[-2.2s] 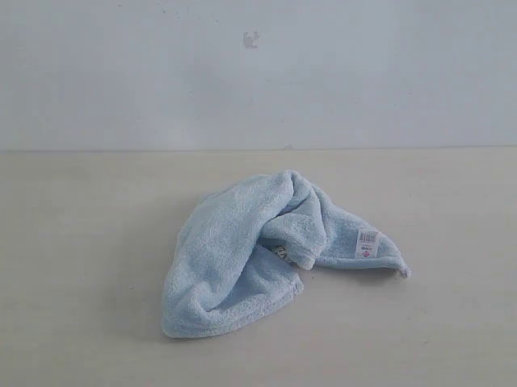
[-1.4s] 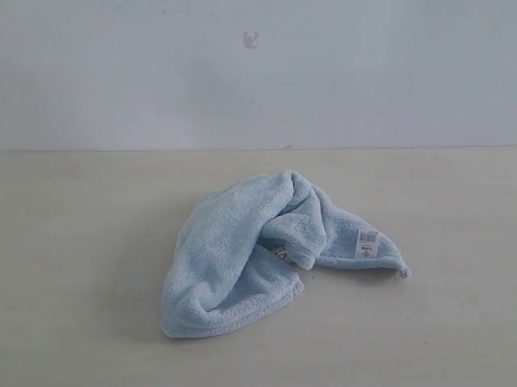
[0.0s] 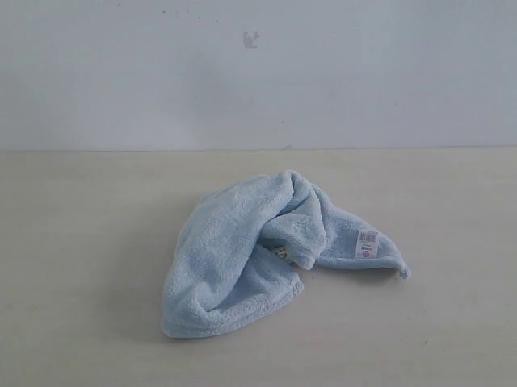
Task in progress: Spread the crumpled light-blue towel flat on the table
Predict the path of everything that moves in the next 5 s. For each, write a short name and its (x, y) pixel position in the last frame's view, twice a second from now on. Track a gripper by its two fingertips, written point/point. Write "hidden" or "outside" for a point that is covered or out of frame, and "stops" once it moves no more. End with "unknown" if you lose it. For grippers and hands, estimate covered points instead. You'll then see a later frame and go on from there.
light-blue towel: (260, 251) (260, 251) (260, 251) (260, 251) (260, 251) (260, 251) (258, 250) (284, 243) (330, 245) (335, 270) (340, 295)
robot's right gripper: outside outside outside (445, 245)/(446, 245) (394, 251)/(427, 257) (360, 263)/(390, 265) (375, 263)/(376, 263) (385, 166)/(386, 166) (469, 70)/(470, 70) (464, 227)/(465, 227) (468, 235)/(469, 235)

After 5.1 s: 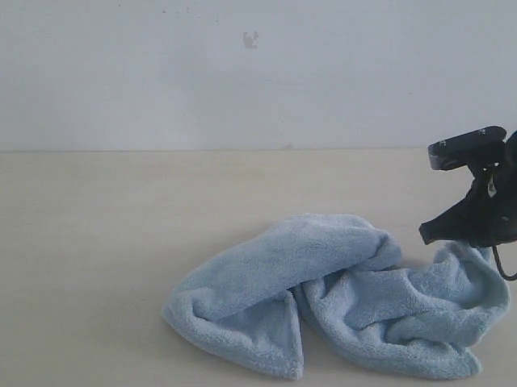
light-blue towel: (341, 300) (342, 300) (344, 301) (346, 301) (346, 301) (346, 301) (325, 292) (298, 282) (288, 290) (283, 298) (283, 298)
robot's left gripper: outside outside outside (95, 201)/(98, 201) (248, 304)/(253, 316) (268, 328)/(275, 385) (263, 308)/(264, 312) (77, 208)/(80, 210) (16, 204)/(57, 235) (130, 187)/(180, 246) (129, 205)/(188, 230)
robot's right gripper: (473, 241)/(474, 240) (515, 280)/outside (479, 252)/(508, 246) (478, 241)/(508, 237) (368, 276)/(389, 274) (356, 271)/(377, 270) (345, 300)/(365, 292) (357, 354)/(373, 331) (364, 374)/(381, 351) (352, 357)/(374, 340) (352, 356)/(375, 339)

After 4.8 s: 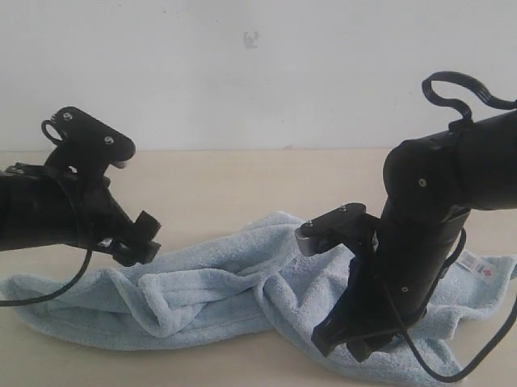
light-blue towel: (283, 298) (283, 298) (283, 298) (283, 298) (283, 298) (283, 298) (283, 298) (281, 298) (274, 295) (245, 283) (252, 293)
robot's left gripper: (97, 192)/(157, 228) (126, 204)/(155, 221) (142, 226)/(143, 229) (100, 185)/(103, 186) (80, 109)/(83, 107) (140, 222)/(142, 225) (134, 274)/(152, 288) (136, 276)/(173, 301) (137, 212)/(141, 214) outside (12, 204)/(17, 207)
robot's right gripper: (352, 356)/(375, 340) (352, 356)/(375, 339) (352, 355)/(375, 339) (351, 355)/(374, 339) (352, 359)/(376, 342) (346, 347)/(369, 331) (403, 320)/(427, 305) (435, 302)/(463, 295) (451, 284)/(479, 288) (362, 307)/(383, 303) (426, 370)/(452, 355)

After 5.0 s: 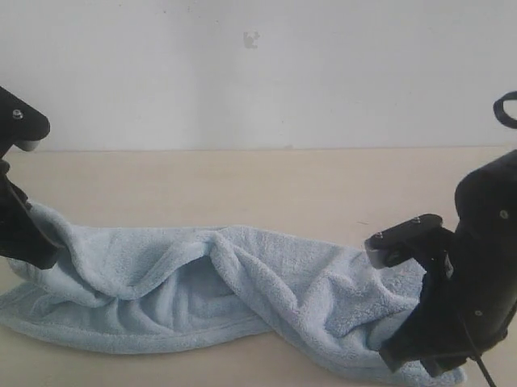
light-blue towel: (252, 293) (252, 293) (245, 277) (239, 261) (246, 269) (258, 282) (258, 278) (287, 221) (276, 253) (259, 302) (258, 311)
robot's left gripper: (12, 204)/(17, 207) (18, 203)/(23, 206) (22, 203)/(27, 206) (12, 184)/(18, 187) outside outside outside outside outside outside outside
robot's right gripper: (426, 370)/(452, 355) (435, 381)/(462, 371) (439, 380)/(450, 375) (439, 254)/(444, 253) outside outside outside outside outside outside outside

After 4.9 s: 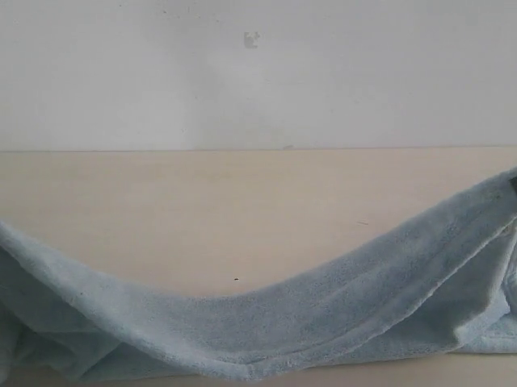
light-blue towel: (260, 311) (249, 308) (263, 286) (260, 290) stops
robot's left gripper: outside outside outside (24, 202)/(32, 204) (9, 182)/(49, 193) (16, 167)/(52, 175) (178, 191)/(181, 192) (39, 234)/(43, 235) outside outside outside/(2, 351)
robot's right gripper: outside outside (491, 118)/(497, 116) (455, 184)/(460, 182) (491, 190)/(496, 190) (437, 178)/(455, 178) (428, 145)/(462, 147) (512, 235)/(513, 236) outside (511, 335)/outside (515, 328)/outside

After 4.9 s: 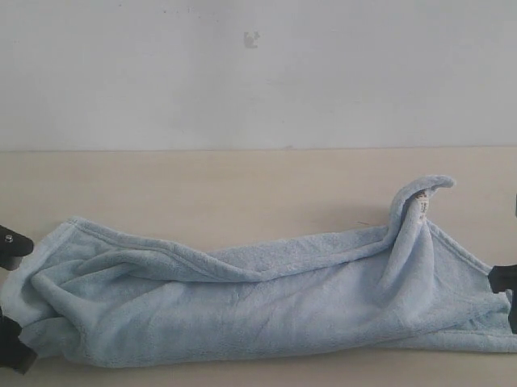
light-blue towel: (258, 292) (258, 291) (257, 291) (257, 291) (257, 286) (254, 286) (252, 296) (263, 317) (266, 324) stops
robot's left gripper: outside/(4, 358) outside outside outside/(0, 292) outside outside outside outside outside outside outside/(6, 187)
robot's right gripper: (513, 329)/outside (514, 322)/outside (511, 314)/outside (499, 345)/outside outside outside outside outside outside outside (463, 193)/(509, 200)

